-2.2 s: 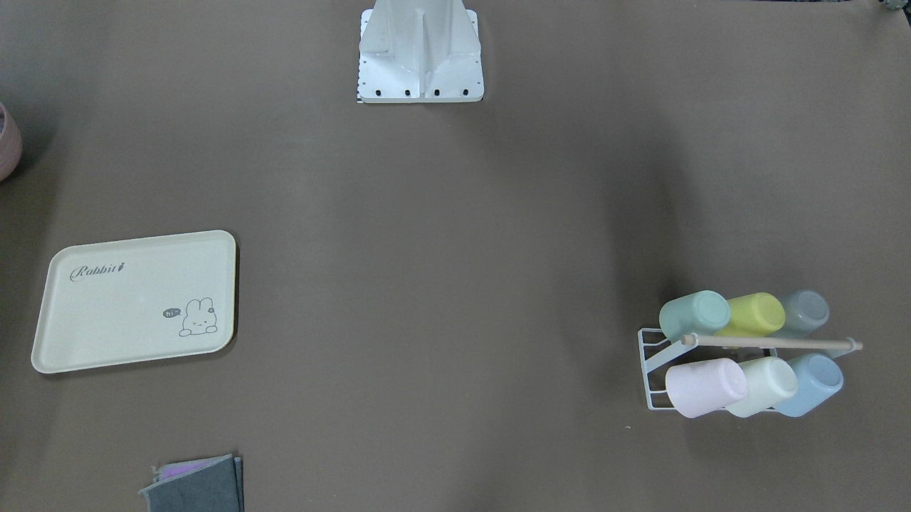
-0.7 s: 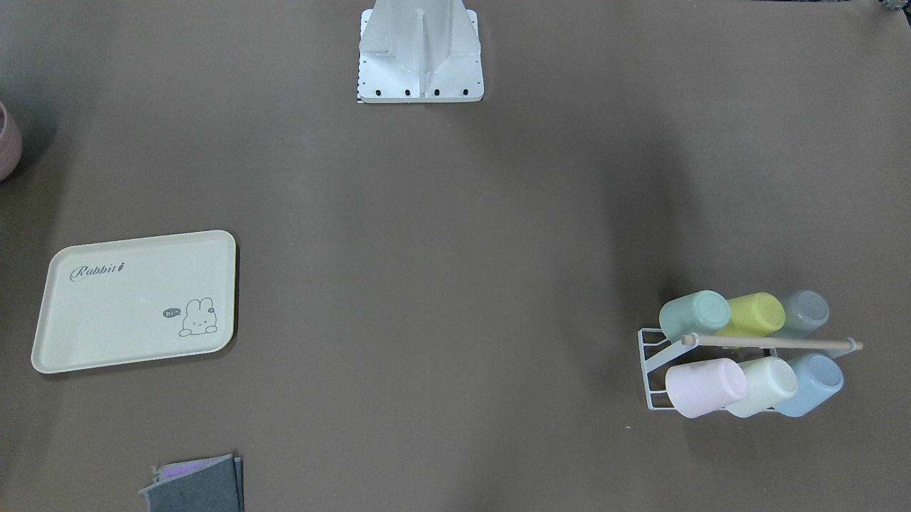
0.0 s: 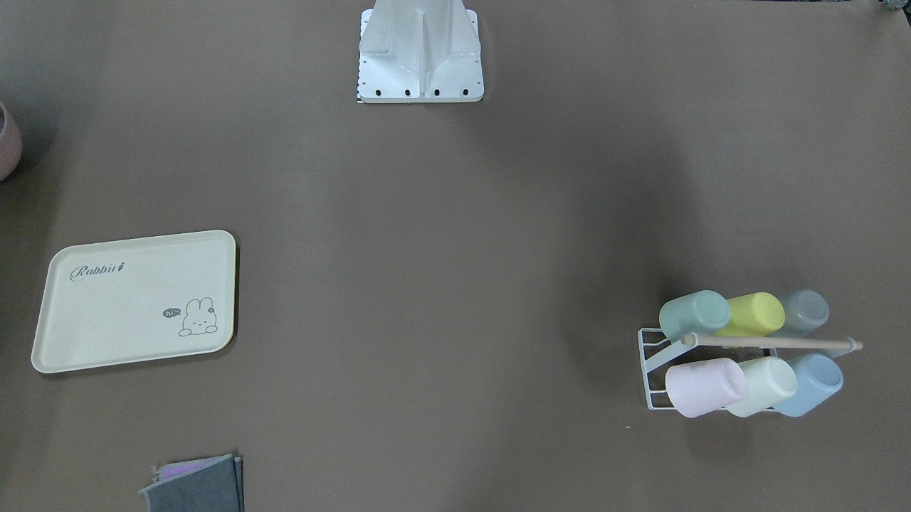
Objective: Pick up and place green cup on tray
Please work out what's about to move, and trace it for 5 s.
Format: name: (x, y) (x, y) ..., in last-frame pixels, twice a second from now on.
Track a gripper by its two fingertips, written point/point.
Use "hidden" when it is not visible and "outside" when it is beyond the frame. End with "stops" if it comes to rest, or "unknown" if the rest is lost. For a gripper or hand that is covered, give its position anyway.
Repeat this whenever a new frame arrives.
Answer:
cream rabbit tray: (135, 302) (135, 302) (135, 302) (135, 302) (135, 302) (135, 302) (135, 302) (135, 302) (142, 305) (151, 309) (191, 314)
robot's left gripper: outside outside (880, 186)/(808, 170) (815, 186)/(750, 158) (812, 200)/(767, 171) (771, 207)/(749, 185) (718, 198)/(727, 186) (688, 202)/(720, 193) (671, 206)/(715, 196) (656, 212)/(702, 201) (649, 231)/(695, 220)
robot's right gripper: outside outside (28, 332)/outside (61, 328)/(19, 340) (68, 324)/(35, 334) (63, 322)/(38, 330) (61, 321)/(39, 327) (60, 320)/(39, 326) (52, 323)/(50, 324) (58, 324)/(56, 325) (82, 340)/(80, 341)

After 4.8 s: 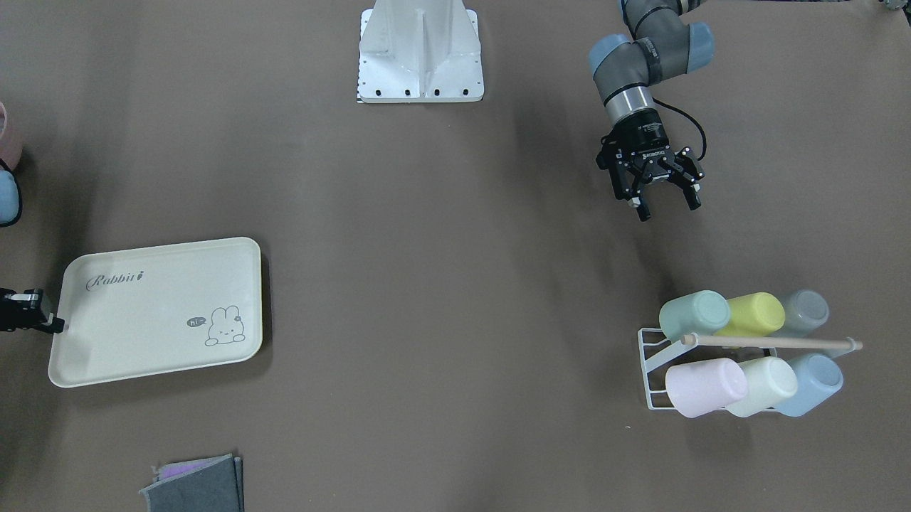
cream rabbit tray: (157, 311) (253, 318) (348, 324) (401, 299) (415, 246) (424, 232) (428, 229) (426, 233) stops
mint green cup: (695, 316) (695, 316) (695, 316) (695, 316) (696, 316) (696, 316) (697, 316) (699, 316) (700, 316) (709, 309) (716, 302)
robot's left gripper: (649, 220)/(695, 209) (654, 252)/(699, 239) (662, 288)/(706, 270) (677, 310)/(720, 289) (685, 317)/(728, 295) (676, 327)/(719, 304) (680, 331)/(722, 308) (684, 333)/(724, 311) (692, 334)/(724, 316) (698, 331)/(731, 313) (711, 315)/(744, 298)
robot's right gripper: (69, 333)/(67, 334) (132, 346)/(130, 346) (258, 343)/(256, 343) (313, 295)/(310, 295) (327, 253)/(325, 254) (348, 239)/(346, 240) (345, 244)/(343, 244) (346, 248)/(332, 251) (337, 258)/(294, 265) (251, 292)/(199, 297) (76, 308)/(10, 312)

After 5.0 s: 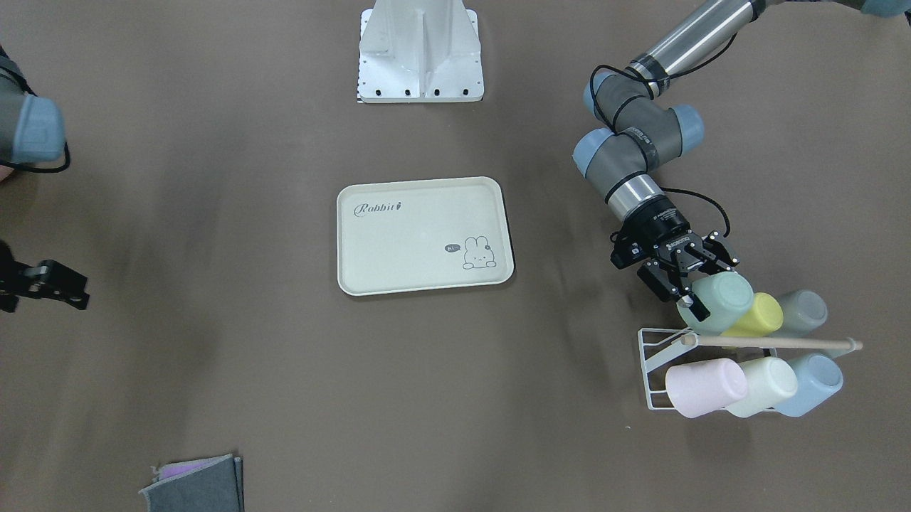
mint green cup: (716, 303) (722, 286) (706, 277) (648, 286) (530, 272) (473, 254) (444, 238) (435, 235) (427, 233) (419, 231) (417, 235)
robot's left gripper: (708, 317)/(742, 300) (722, 292)/(758, 277) (708, 282)/(744, 270) (644, 295)/(659, 295) (535, 294)/(523, 285) (480, 278)/(458, 257) (449, 264)/(427, 234) (421, 253)/(403, 220) stops
robot's right gripper: (91, 310)/(26, 313) outside outside outside outside stops

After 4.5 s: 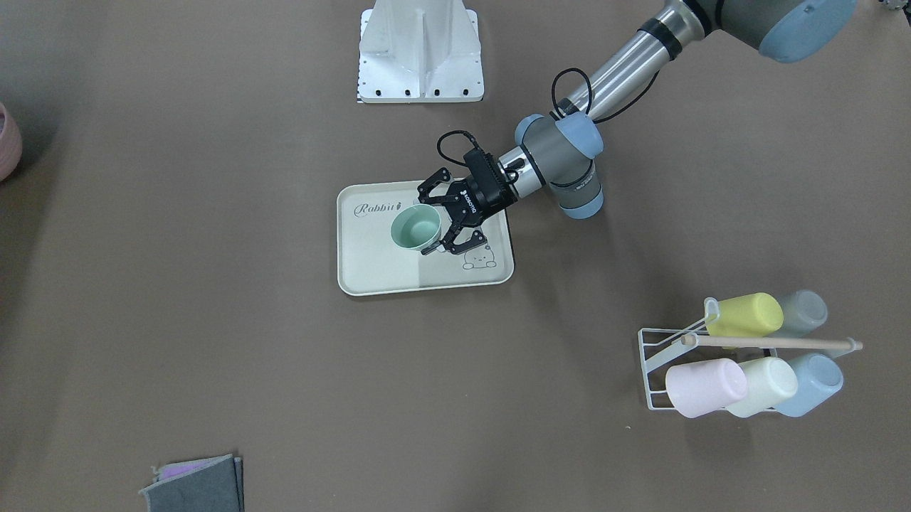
robot's left gripper: (420, 250)/(404, 218) (420, 254)/(404, 223) (420, 260)/(403, 230) (421, 261)/(404, 231) (419, 259)/(402, 229) (420, 260)/(403, 229) (423, 263)/(403, 226) (426, 264)/(403, 223) (425, 263)/(401, 219) (411, 255)/(385, 208) (442, 320)/(398, 270)

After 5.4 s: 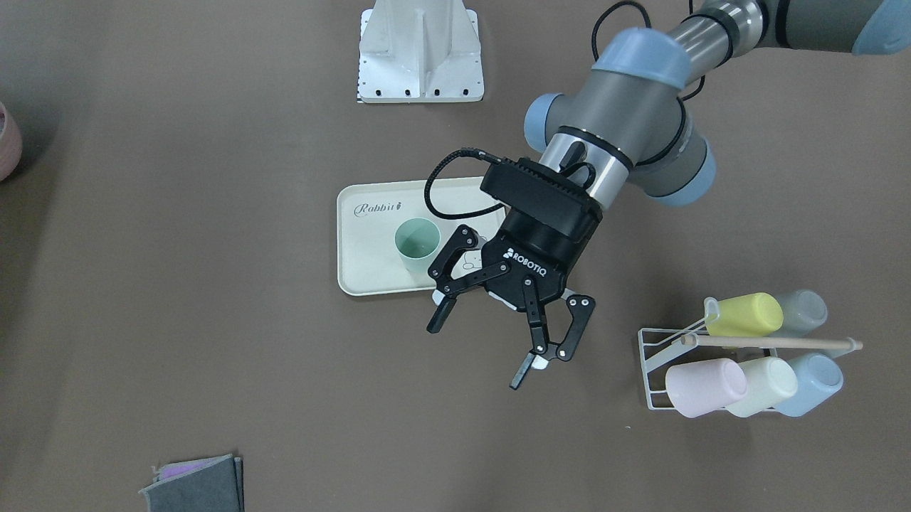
robot's left gripper: (508, 380)/(435, 330) (688, 310)/(582, 278) outside/(855, 284) outside outside outside outside outside outside stops

